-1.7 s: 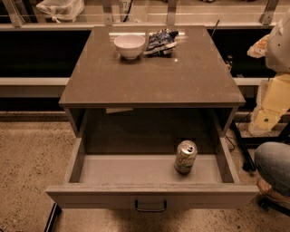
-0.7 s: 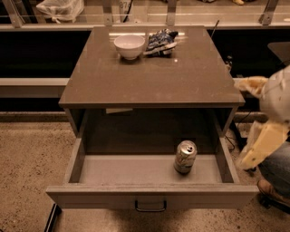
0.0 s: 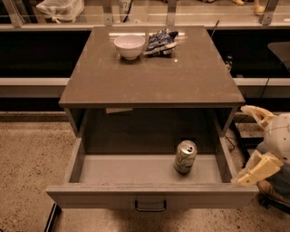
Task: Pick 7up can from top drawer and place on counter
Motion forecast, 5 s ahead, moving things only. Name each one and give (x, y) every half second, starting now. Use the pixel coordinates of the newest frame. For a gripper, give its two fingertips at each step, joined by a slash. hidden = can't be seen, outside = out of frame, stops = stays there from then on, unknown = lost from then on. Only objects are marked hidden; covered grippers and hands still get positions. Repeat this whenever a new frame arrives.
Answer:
7up can: (185, 157) (185, 157) (185, 157) (185, 157) (185, 157) (185, 157) (185, 157) (185, 156) (190, 150) (200, 137) (209, 116)
robot gripper: (233, 183)/(242, 108) (225, 181)/(236, 112) (217, 180)/(231, 116) (208, 175)/(223, 118) (198, 170)/(216, 121) (188, 169)/(206, 123) (179, 170)/(198, 126) (176, 162)/(186, 135) (180, 153)/(186, 134) (189, 141)/(194, 121) (199, 122)/(201, 99)

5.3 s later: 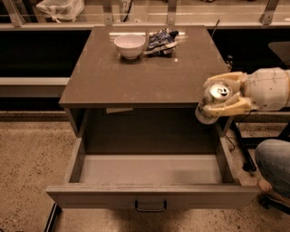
7up can: (214, 103) (213, 87) (205, 75) (202, 70) (200, 67) (199, 65) (196, 63) (194, 65) (194, 68) (194, 71) (194, 73)
robot gripper: (205, 109)/(204, 85) (203, 92)/(202, 68) (193, 78)/(195, 57) (190, 71)/(194, 52) (188, 66)/(193, 49) (187, 62)/(193, 46) (184, 59)/(191, 44) (182, 60)/(189, 46) (182, 63)/(190, 49) (184, 68)/(195, 49) (187, 73)/(207, 42)

